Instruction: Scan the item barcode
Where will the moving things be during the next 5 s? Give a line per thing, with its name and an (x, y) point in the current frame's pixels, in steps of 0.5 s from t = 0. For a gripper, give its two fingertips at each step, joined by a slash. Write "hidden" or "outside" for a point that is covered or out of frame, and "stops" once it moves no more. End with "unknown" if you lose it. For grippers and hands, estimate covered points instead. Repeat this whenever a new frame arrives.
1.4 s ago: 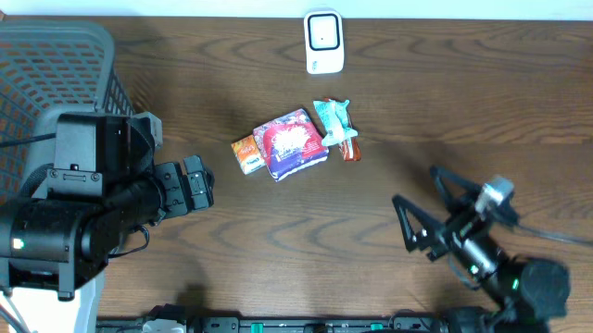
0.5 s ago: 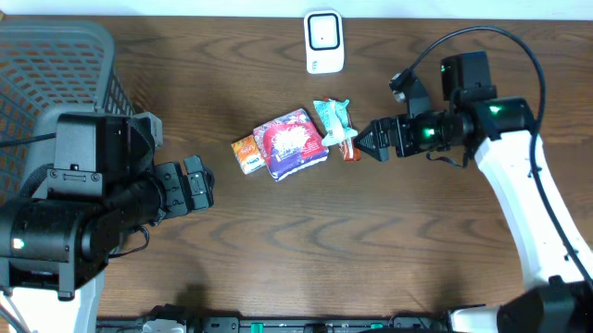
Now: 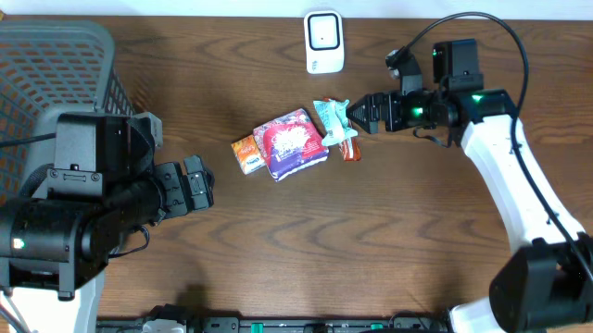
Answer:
red candy bar: (344, 130) (343, 130) (342, 129) (341, 128) (357, 132) (370, 135) (370, 135) (370, 135) (368, 139) (369, 142) (384, 135)
light teal packet: (335, 121) (330, 120) (326, 119) (322, 118) (325, 119) stops
right gripper: (347, 113)/(350, 110) (343, 121)/(350, 119) (338, 129)/(350, 129) (334, 137)/(350, 138) (358, 141)/(385, 142) (374, 142)/(409, 143) (356, 138)/(391, 134) (347, 148)/(379, 141) (353, 155)/(376, 149) (364, 149)/(375, 147) (383, 138)/(392, 141)

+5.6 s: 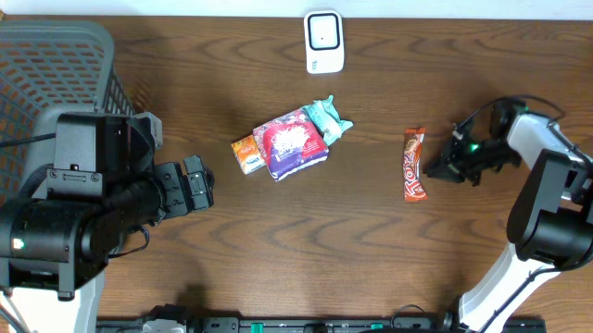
red candy bar: (413, 165) (413, 165) (413, 165) (413, 165) (412, 165) (406, 166) (398, 164) (398, 164) (398, 164) (397, 164) (389, 150)
right gripper: (425, 171)/(450, 178) (423, 140)/(461, 158) (415, 141)/(458, 152) (400, 154)/(436, 164) (400, 158)/(423, 164) (400, 162)/(415, 168) (388, 159)/(419, 170) (398, 138)/(440, 149) (385, 154)/(430, 156) (380, 162)/(410, 162) (382, 148)/(394, 148)

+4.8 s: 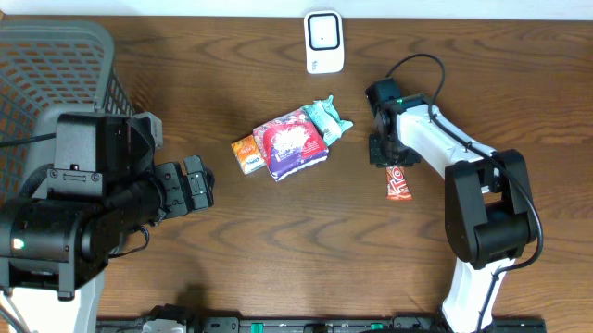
red candy bar: (396, 164) (379, 130) (355, 77) (326, 14) (332, 14) hidden (567, 126) hidden hidden (567, 126) (567, 126)
right gripper: (388, 163)/(400, 163) (373, 126)/(384, 127) (351, 80)/(359, 80) (323, 33)/(329, 34) (322, 43)/(330, 43) (473, 74)/(482, 76) (510, 94)/(529, 102) (444, 83)/(482, 91) (416, 100)/(453, 109) (387, 117)/(424, 127) (351, 119)/(383, 128)

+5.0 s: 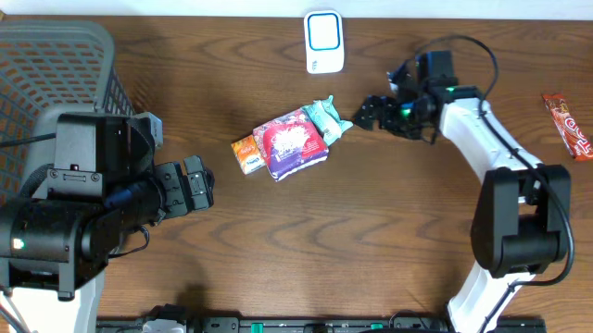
light teal packet: (327, 119) (327, 119) (350, 122) (374, 125) (436, 124) (431, 136) hidden (382, 143) (382, 143) (381, 143) (376, 145)
right gripper: (353, 120)/(386, 129) (326, 107)/(340, 119) (349, 114)/(360, 122) (376, 123)/(384, 126) (425, 124)/(434, 125) (415, 137)/(424, 136) (364, 155)/(382, 151) (324, 149)/(360, 143) (348, 140)/(387, 128) (366, 148)/(398, 134) (367, 156)/(388, 147)

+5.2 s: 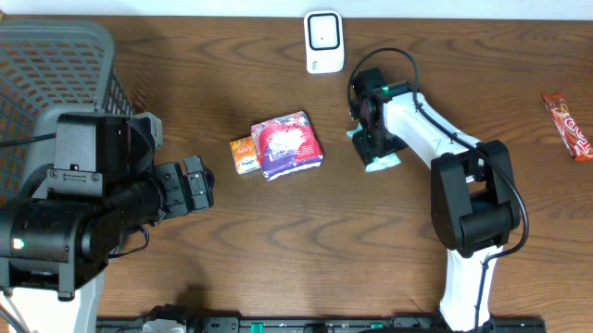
light teal packet: (373, 148) (373, 151) (373, 153) (371, 155) (368, 156) (370, 157) (373, 158) stops
right gripper: (367, 157)/(382, 152) (354, 160)/(376, 153) (342, 163)/(370, 153) (353, 168)/(369, 161) (358, 159)/(369, 156) (365, 156)/(377, 160) (373, 155)/(386, 167) (397, 150)/(411, 161) (382, 159)/(396, 164) (377, 155)/(401, 159) (365, 154)/(395, 154)

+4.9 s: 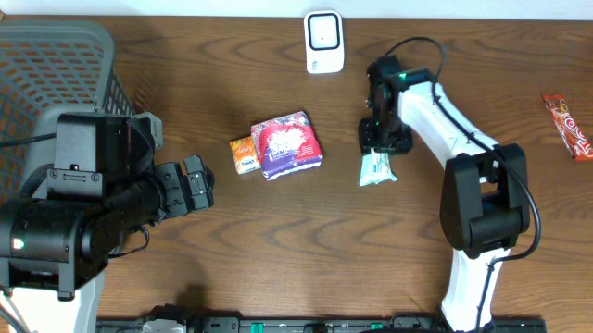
light teal packet: (376, 159) (378, 161) (346, 77) (345, 17) (365, 28) (439, 74) (529, 130) (538, 128) stops
right gripper: (363, 152)/(398, 153) (372, 161)/(383, 161) (341, 79)/(348, 82) (332, 36)/(339, 42) (360, 41)/(367, 46) (431, 76)/(442, 81) (501, 117)/(522, 125) (460, 108)/(492, 123) (389, 133)/(421, 146) (322, 131)/(353, 139) (301, 138)/(329, 144)

